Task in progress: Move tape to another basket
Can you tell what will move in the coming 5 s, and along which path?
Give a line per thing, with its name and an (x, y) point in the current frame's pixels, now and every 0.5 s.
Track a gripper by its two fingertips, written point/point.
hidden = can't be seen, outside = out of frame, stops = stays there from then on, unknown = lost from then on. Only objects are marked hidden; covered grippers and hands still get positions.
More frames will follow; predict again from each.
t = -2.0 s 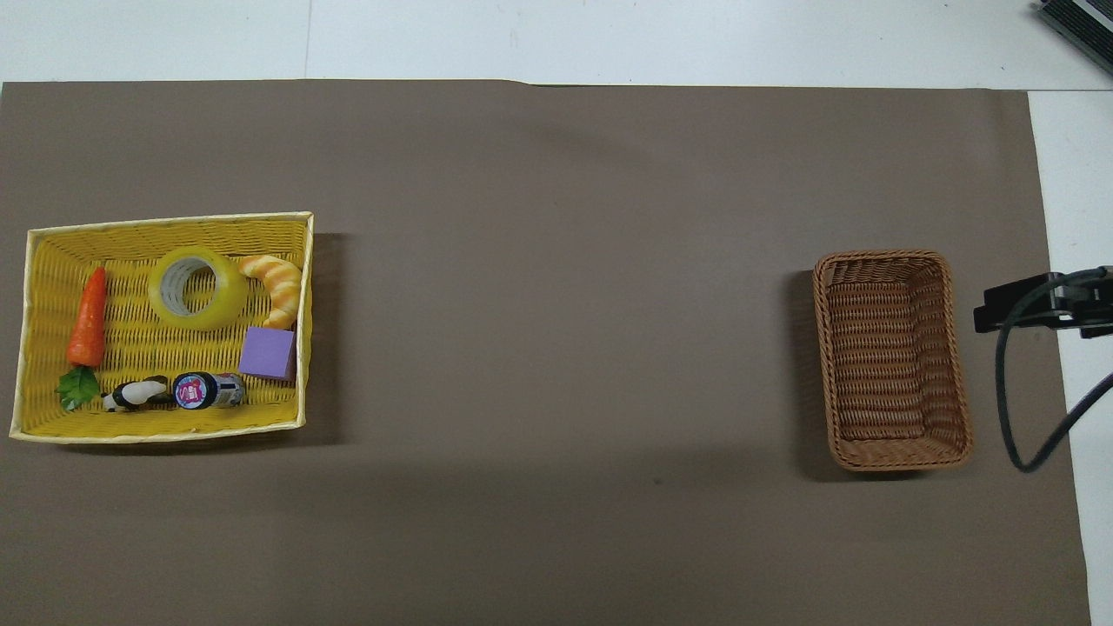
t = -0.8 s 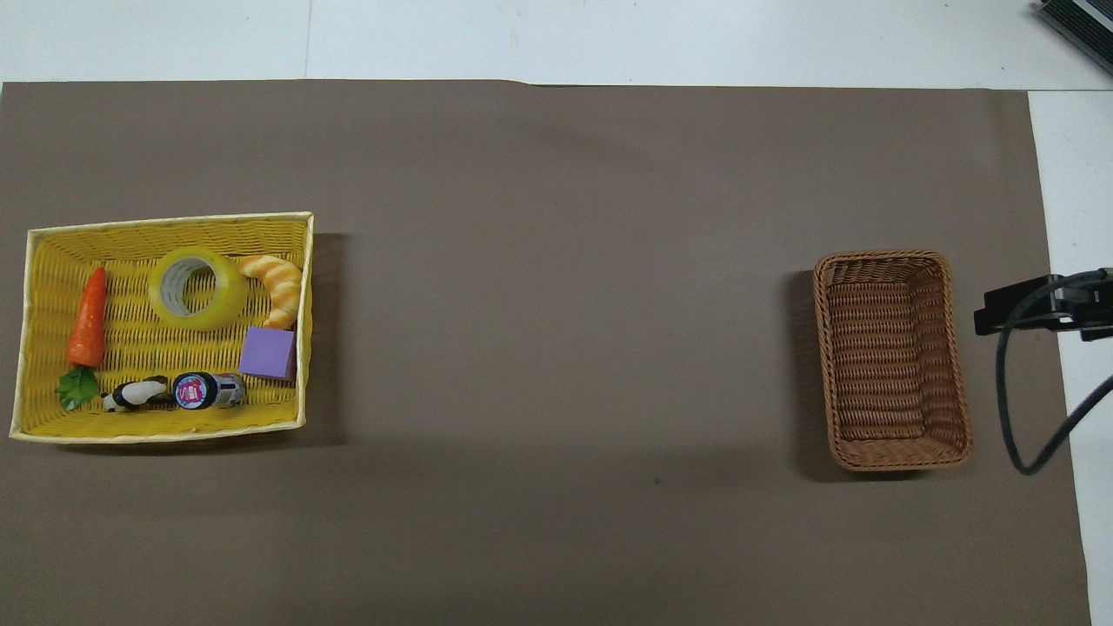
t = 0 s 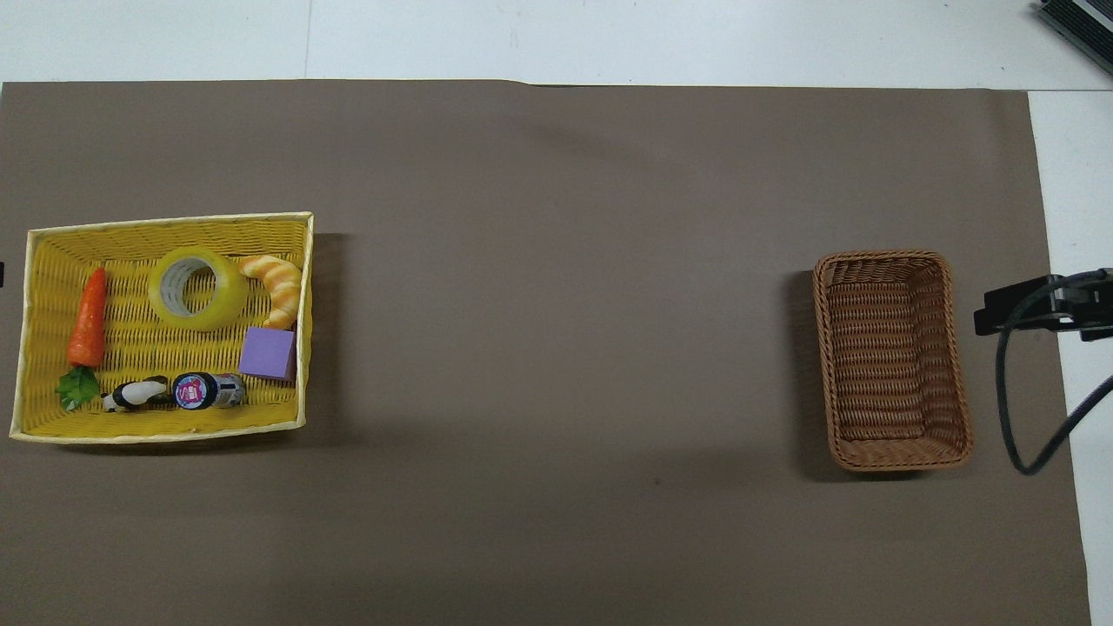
yellow tape roll: (197, 289) (197, 289) (197, 289) (197, 289) (197, 289) (197, 289) (195, 286) (192, 279) (238, 271) (391, 284) (481, 307)
robot's left gripper: outside (40, 256)/outside (108, 243)/(29, 244) (144, 255)/(75, 257) (168, 281)/(105, 281) (179, 294)/(124, 294) (168, 290)/(147, 290) (161, 279)/(146, 279) (199, 266)/(184, 265) (359, 280)/(345, 281) (453, 305)/(439, 307)
robot's right gripper: (1083, 328)/(984, 322) (1083, 328)/(983, 322) (1083, 328)/(983, 322) (1075, 327)/(976, 323) (1035, 329)/(940, 328) (994, 333)/(906, 332) (917, 329)/(839, 329) (816, 347)/(753, 342) (731, 360)/(670, 358) (652, 353)/(590, 352) (622, 345)/(564, 338)

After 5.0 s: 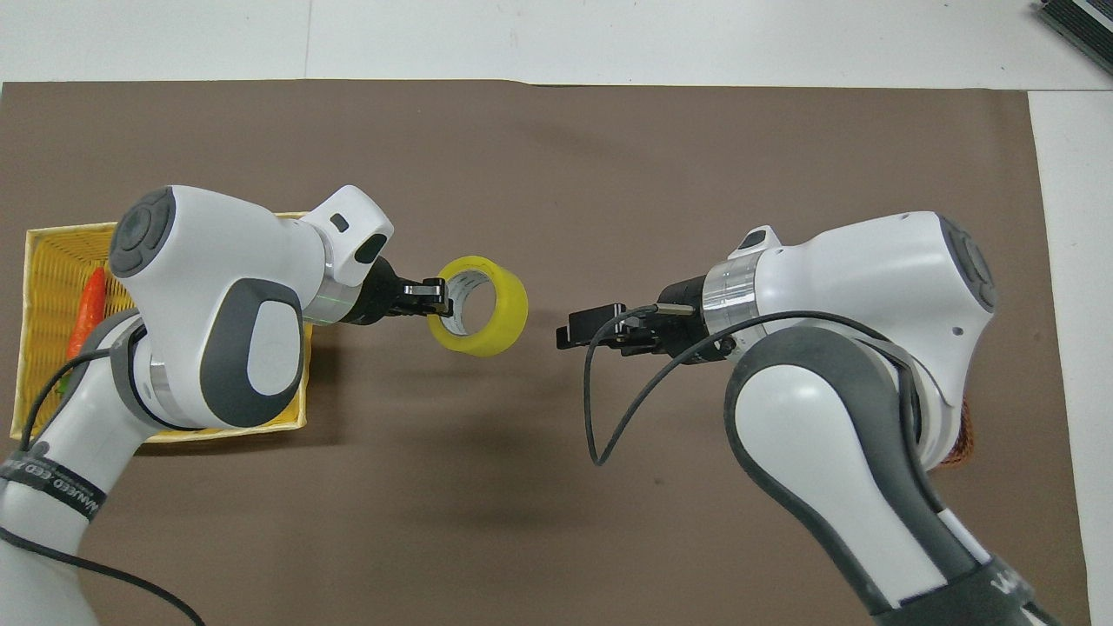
yellow tape roll: (478, 306) (527, 328) (547, 341) (550, 343) (553, 348) (555, 348) (557, 356) (589, 351) (700, 319) (836, 325) (913, 352)
robot's left gripper: (449, 305)/(435, 306) (499, 327)/(486, 329) (518, 341)/(505, 343) (519, 343)/(507, 344) (523, 346)/(510, 348) (525, 346)/(511, 348) (527, 320)/(470, 328) (393, 284)/(326, 285) (184, 233)/(90, 224) outside (3, 295)/outside
robot's right gripper: (622, 346)/(564, 339) (599, 337)/(545, 322) (588, 336)/(535, 321) (580, 338)/(537, 327) (562, 343)/(546, 339) (564, 348)/(549, 344) (566, 359)/(566, 359) (597, 354)/(597, 354) (706, 323)/(706, 323) (841, 324)/(841, 324) (936, 343)/(936, 343)

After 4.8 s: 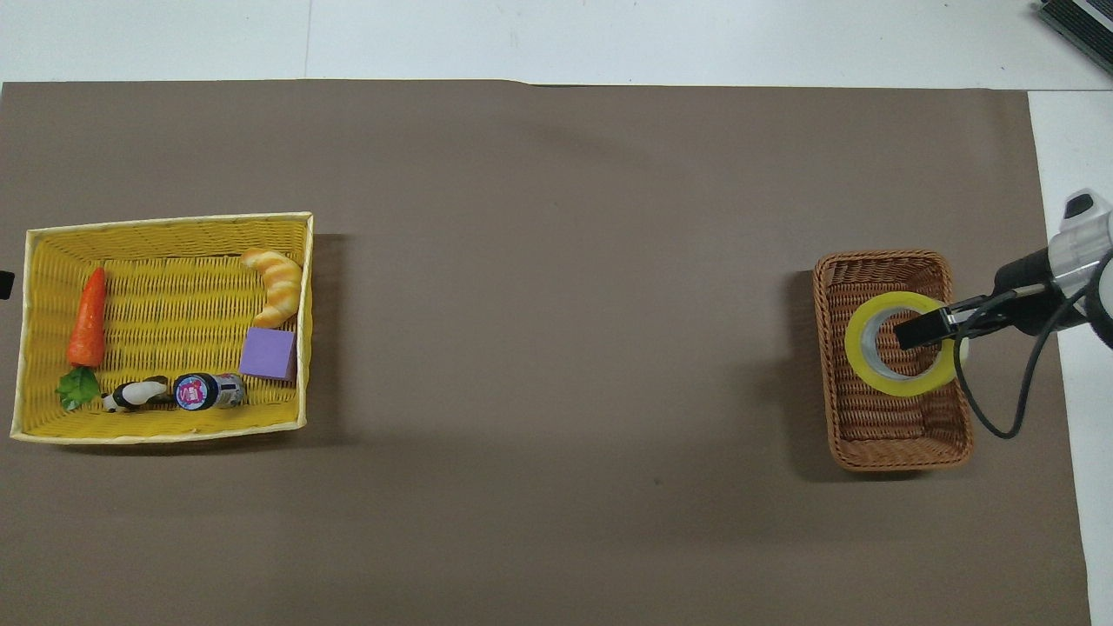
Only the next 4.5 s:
yellow tape roll: (906, 344) (926, 366) (911, 380) (909, 383) (916, 379) stops
robot's right gripper: (911, 341)/(911, 341) (934, 360)/(934, 360) (919, 377)/(919, 377) (944, 371)/(903, 375) (991, 349)/(926, 357) (1034, 317)/(960, 325) (1010, 299)/(926, 295) (1066, 313)/(969, 304) (1101, 318)/(998, 307) (1097, 327)/(995, 317)

